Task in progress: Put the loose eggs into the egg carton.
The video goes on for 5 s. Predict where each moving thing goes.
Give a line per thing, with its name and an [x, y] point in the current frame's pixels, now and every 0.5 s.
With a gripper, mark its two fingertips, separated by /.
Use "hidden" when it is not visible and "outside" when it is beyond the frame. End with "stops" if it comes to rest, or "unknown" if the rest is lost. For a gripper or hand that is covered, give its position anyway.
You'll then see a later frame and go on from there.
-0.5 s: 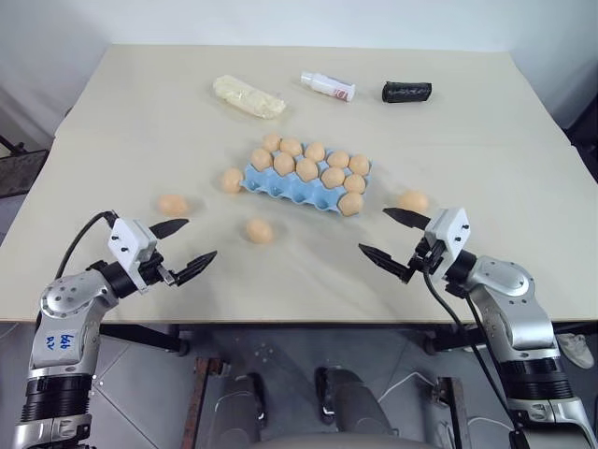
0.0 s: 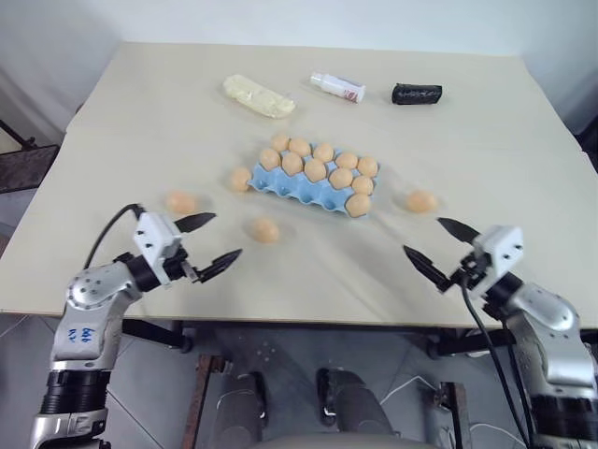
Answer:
brown egg: [421, 201] [414, 198] [407, 195] [354, 181] [319, 189] [318, 194] [322, 194] [327, 195] [333, 195] [329, 195] [324, 195]
brown egg: [265, 230] [260, 231] [254, 231] [246, 232] [246, 233] [252, 232] [257, 231] [262, 230] [293, 184] [304, 189] [298, 189]
brown egg: [240, 179] [233, 180] [226, 181] [218, 183] [217, 183] [223, 182] [228, 181] [233, 181] hidden [236, 179] [230, 181]
brown egg: [182, 203] [175, 205] [167, 207] [159, 210] [158, 210] [164, 208] [169, 207] [174, 205] [182, 201] [177, 204] [170, 205]
left gripper: [217, 214]/[243, 249] [236, 220]/[258, 258] [256, 226]/[274, 268] [216, 220]/[242, 253] [201, 220]/[230, 250] [214, 220]/[242, 246] [239, 218]/[261, 241] [263, 217]/[281, 236] [290, 167]/[314, 191] [287, 169]/[312, 197] [204, 195]/[232, 224]
right gripper: [436, 218]/[403, 245] [424, 200]/[393, 221] [411, 181]/[383, 197] [360, 170]/[337, 186] [329, 167]/[304, 193] [335, 177]/[312, 210] [349, 200]/[328, 238] [363, 224]/[344, 266] [371, 221]/[347, 260] [369, 215]/[343, 253] [354, 216]/[330, 255]

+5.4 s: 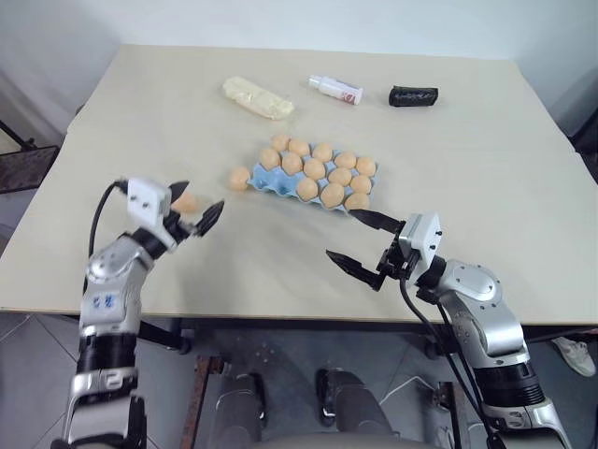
brown egg: [333, 195] [329, 195] [329, 195] [328, 195] [327, 195] [326, 195] [318, 195] stops
brown egg: [307, 188] [303, 189] [303, 189] [302, 189] [302, 189] [301, 189] [292, 190] stops
brown egg: [240, 179] [234, 180] [224, 176] [232, 175] [255, 176] [278, 177] [269, 183] stops
brown egg: [183, 202] hidden hidden hidden hidden [173, 203] [166, 207] [171, 202] [172, 202] [170, 202] [234, 173]
left gripper: [190, 181]/[224, 200] [216, 150]/[249, 161] [214, 156]/[245, 172] [227, 160]/[252, 176] [253, 158]/[276, 178] [280, 157]/[300, 180] [200, 180]/[229, 211] [127, 233]/[168, 248] [139, 220]/[173, 228] [171, 189]/[193, 195] [241, 158]/[259, 170]
right gripper: [349, 211]/[325, 250] [355, 214]/[330, 252] [356, 212]/[330, 250] [360, 212]/[333, 249] [370, 212]/[341, 249] [379, 213]/[349, 249] [365, 212]/[339, 251] [350, 212]/[329, 253] [348, 210]/[327, 251] [349, 208]/[326, 247] [353, 206]/[329, 244]

